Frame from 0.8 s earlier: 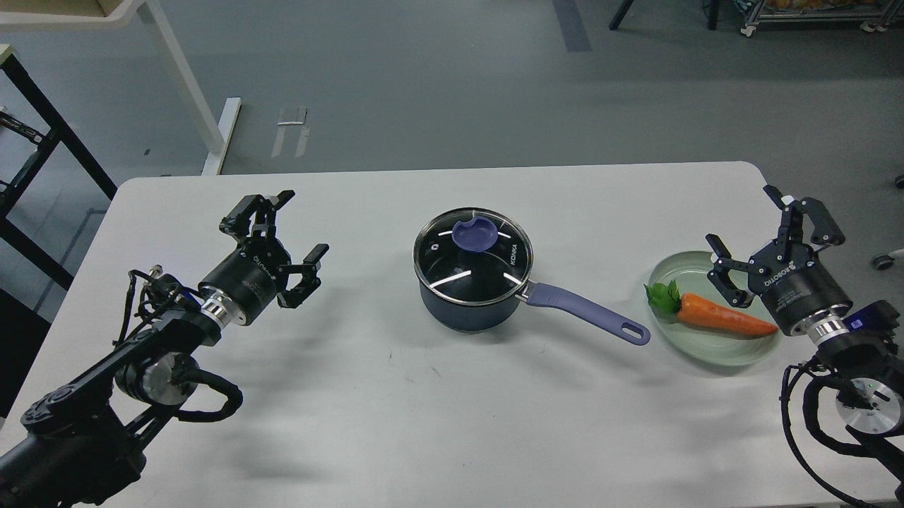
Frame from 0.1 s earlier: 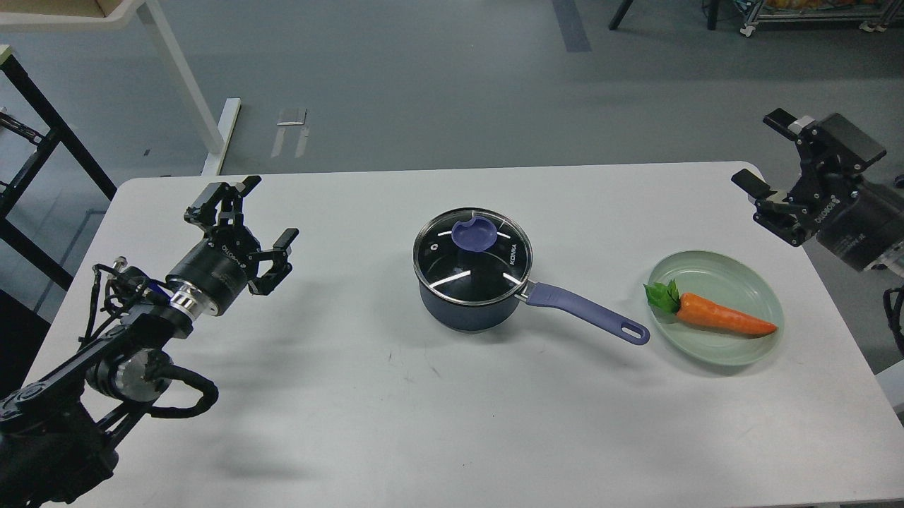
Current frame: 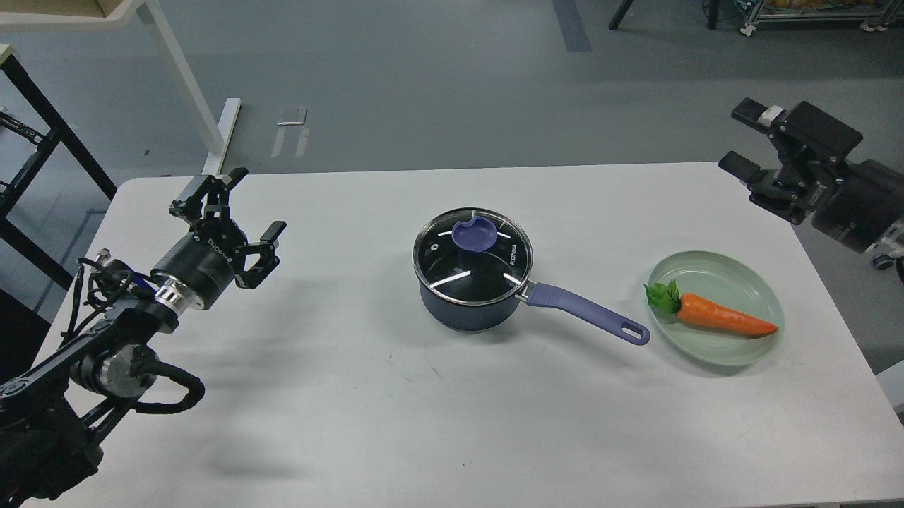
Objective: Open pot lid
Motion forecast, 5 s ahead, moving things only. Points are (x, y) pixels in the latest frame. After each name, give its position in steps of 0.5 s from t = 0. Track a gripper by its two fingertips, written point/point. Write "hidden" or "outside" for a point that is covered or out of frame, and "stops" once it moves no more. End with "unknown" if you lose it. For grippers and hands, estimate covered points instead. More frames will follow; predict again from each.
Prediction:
glass lid with blue knob: (473, 255) (473, 255) (473, 255) (473, 255) (473, 255) (473, 255) (473, 255) (473, 255) (473, 255) (476, 259) (451, 224)
robot's left gripper: (244, 170)/(280, 219) (232, 156)/(269, 207) (264, 145)/(293, 197) (271, 146)/(300, 198) (275, 145)/(303, 198) (429, 159)/(399, 158) (490, 252)/(463, 203) (509, 262)/(483, 213) (515, 264)/(488, 217) (510, 255)/(494, 229) (505, 216)/(493, 194)
robot's right gripper: (734, 102)/(721, 150) (599, 259)/(631, 236) (579, 320)/(608, 287) (571, 327)/(588, 307) (572, 322)/(584, 308) (572, 322)/(584, 307) (572, 323)/(584, 308) (573, 323)/(585, 308) (579, 326)/(591, 311) stops

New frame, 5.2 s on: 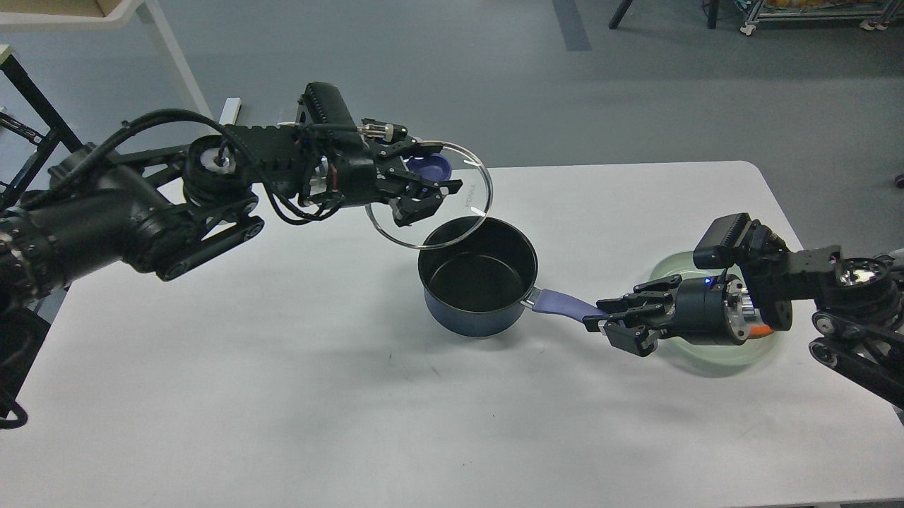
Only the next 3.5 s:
glass lid with blue knob: (429, 195) (287, 245) (235, 310) (235, 317) (236, 324) stops
robot's left gripper: (464, 184)/(451, 161) (303, 240)/(289, 218) (261, 298)/(244, 277) (257, 318)/(228, 284) (268, 264)/(228, 239) (253, 118)/(252, 166) (259, 102)/(275, 156) (256, 139)/(286, 191)
robot's right gripper: (581, 323)/(594, 308) (580, 324)/(593, 309) (580, 325)/(592, 310) (579, 324)/(592, 309) (583, 322)/(597, 306) (599, 306)/(629, 270) (748, 71)/(744, 117) (788, 132)/(739, 186)

